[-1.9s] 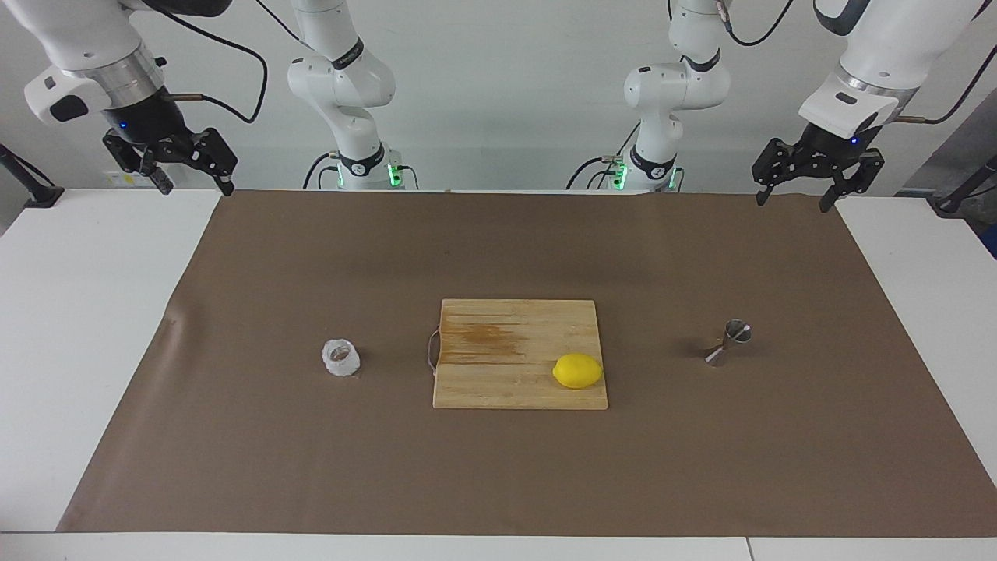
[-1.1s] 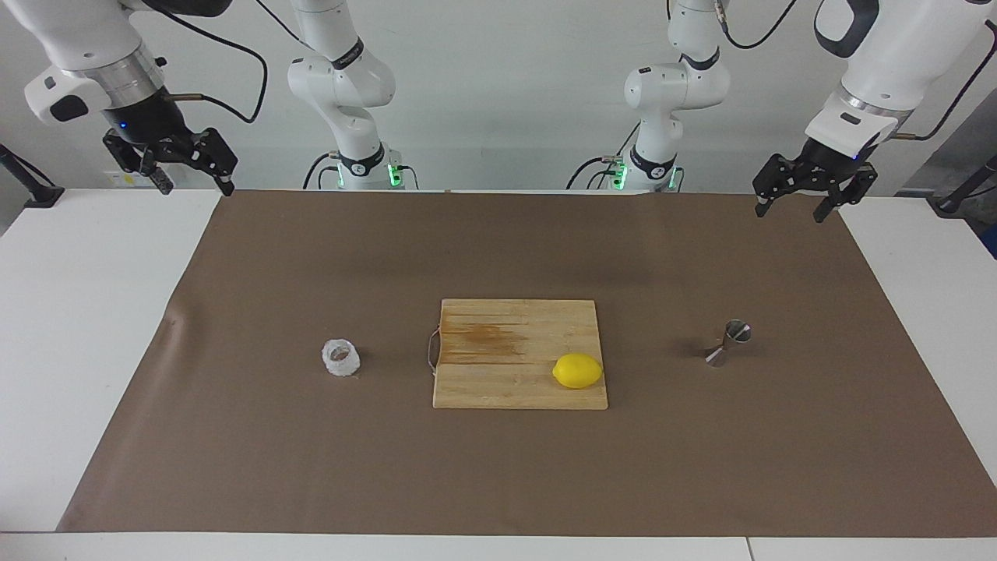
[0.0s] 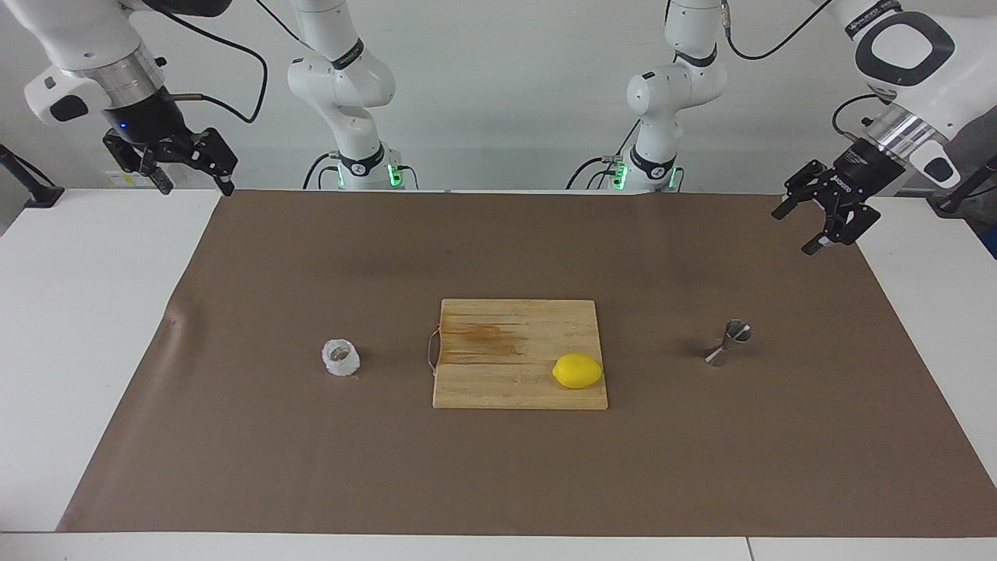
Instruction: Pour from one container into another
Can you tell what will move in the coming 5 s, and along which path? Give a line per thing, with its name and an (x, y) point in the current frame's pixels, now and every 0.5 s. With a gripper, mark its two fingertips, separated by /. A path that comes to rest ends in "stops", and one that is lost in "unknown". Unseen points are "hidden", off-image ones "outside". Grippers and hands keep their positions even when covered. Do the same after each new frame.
robot's left gripper: (807, 249)/(779, 217) (806, 288)/(762, 257) (785, 305)/(740, 280) (772, 316)/(729, 297) (767, 330)/(723, 312) (765, 339)/(720, 321) (759, 342)/(714, 323) (757, 343)/(716, 326) stops

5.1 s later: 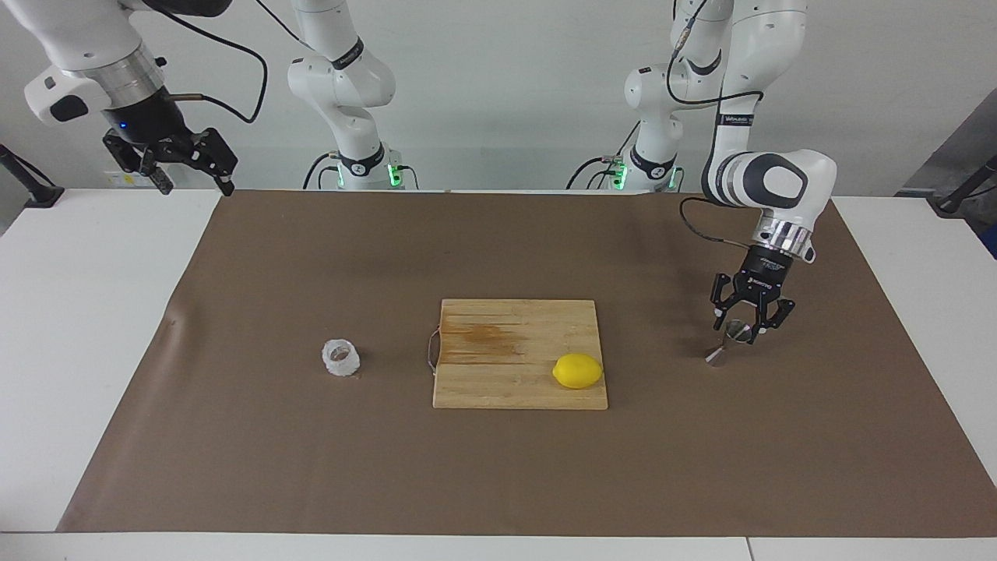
metal jigger: (728, 343) (728, 343) (728, 343) (728, 345) (730, 347) (706, 346) (638, 338) (574, 328) (528, 328) (498, 326) (491, 324)
robot's left gripper: (752, 343)/(721, 330) (753, 343)/(721, 331) (750, 343)/(721, 331) (748, 343)/(724, 333) (749, 343)/(724, 333) (734, 347)/(708, 334) (655, 334)/(629, 320) (590, 323)/(565, 309) (535, 329)/(513, 314) (500, 323)/(482, 308) (498, 323)/(480, 308)

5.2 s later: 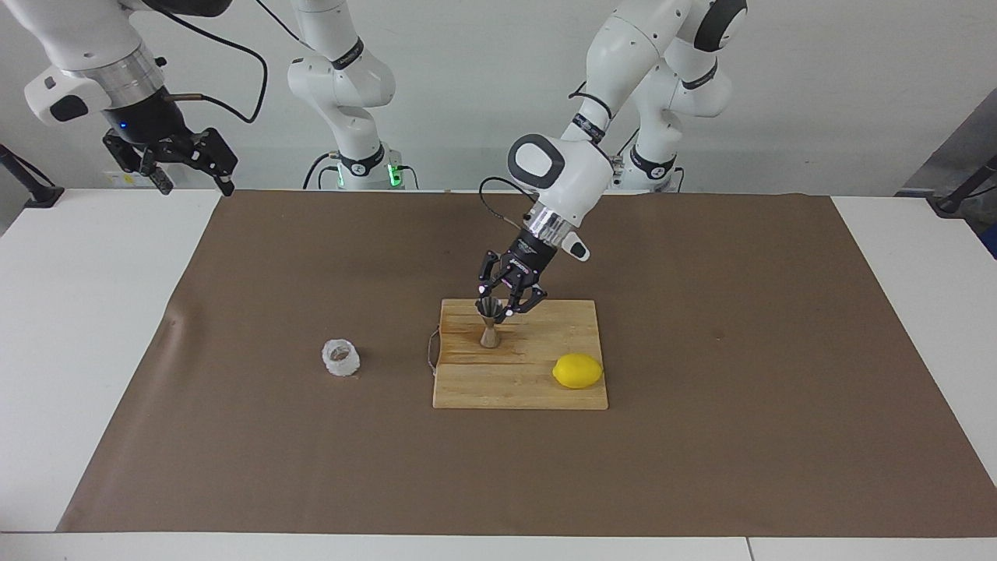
robot's left gripper: (498, 324)/(480, 308) (498, 324)/(480, 309) (505, 326)/(478, 303) (508, 322)/(473, 293) (529, 326)/(498, 290) (555, 326)/(540, 289) (603, 331)/(606, 298) (650, 324)/(672, 301) (689, 301)/(730, 291) (714, 260)/(762, 255) (758, 233)/(808, 231)
robot's right gripper: (170, 190)/(227, 191) (170, 190)/(227, 191) (170, 190)/(227, 191) (169, 194)/(229, 190) (167, 227)/(225, 206) (227, 278)/(265, 239) (266, 340)/(289, 298) (310, 368)/(326, 326) (325, 376)/(339, 335) (333, 381)/(346, 341) (344, 382)/(355, 342)

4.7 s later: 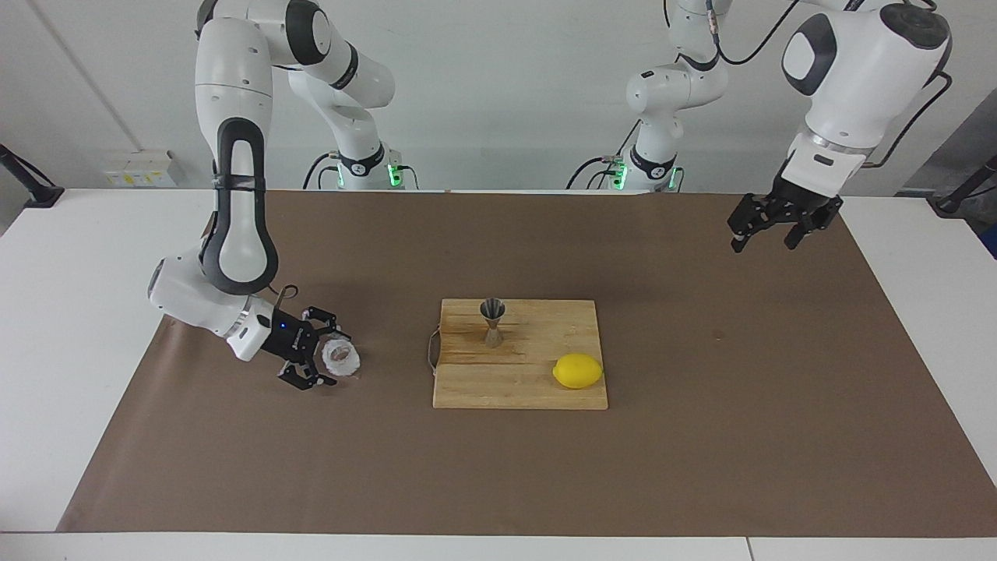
small clear glass cup: (341, 357) (341, 357) (346, 354) (380, 326) (425, 308) (463, 295) (467, 295) (465, 298) stops
robot's left gripper: (742, 247)/(791, 244) (759, 227)/(810, 225) (764, 225)/(816, 223) (753, 221)/(805, 222) (753, 210)/(805, 210) stops
robot's right gripper: (336, 382)/(349, 342) (348, 378)/(357, 349) (350, 375)/(357, 354) (387, 346)/(395, 323) (428, 328)/(437, 306) (457, 318)/(466, 298) (463, 318)/(470, 300) (462, 320)/(469, 303) (468, 323)/(473, 306) stops

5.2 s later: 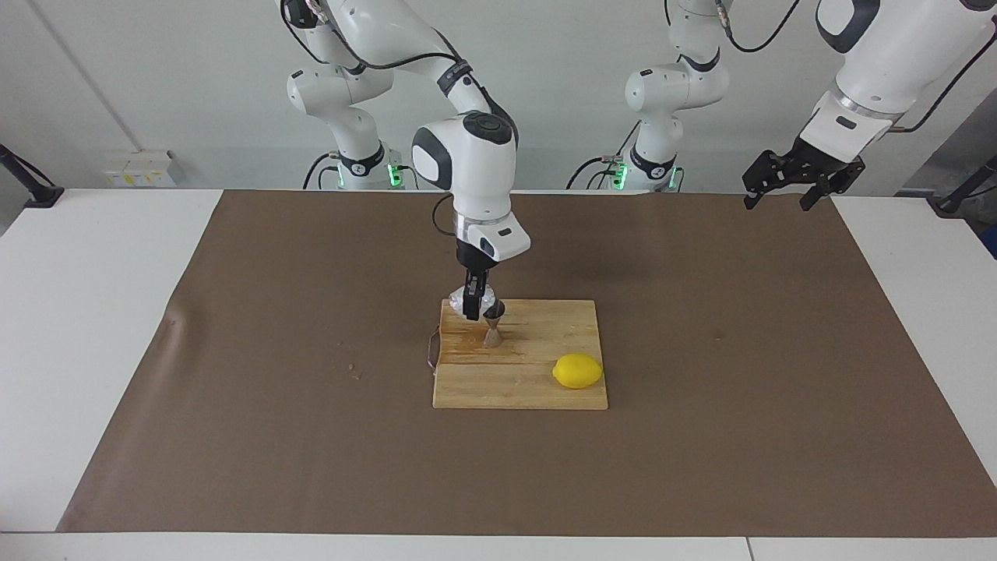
small clear glass cup: (472, 302) (472, 302) (472, 302) (474, 302) (460, 306) (416, 324) (357, 340) (319, 352) (322, 353) (332, 350) (338, 353)
robot's right gripper: (473, 320)/(477, 304) (473, 321)/(477, 304) (471, 324)/(477, 308) (471, 322)/(480, 305) (454, 327)/(468, 309) (412, 346)/(432, 330) (354, 361)/(377, 345) (312, 370)/(336, 356) (318, 373)/(340, 359) (333, 368)/(350, 352) (338, 374)/(360, 351)

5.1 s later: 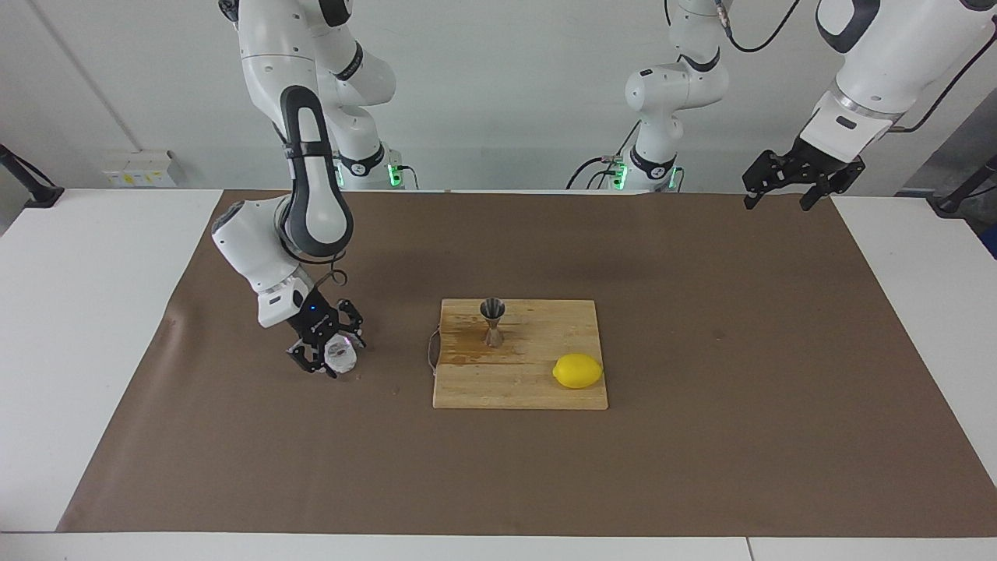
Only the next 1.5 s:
robot's right gripper: (336, 376)/(363, 348) (335, 360)/(366, 325) (315, 319)/(355, 289) (285, 264)/(335, 248)

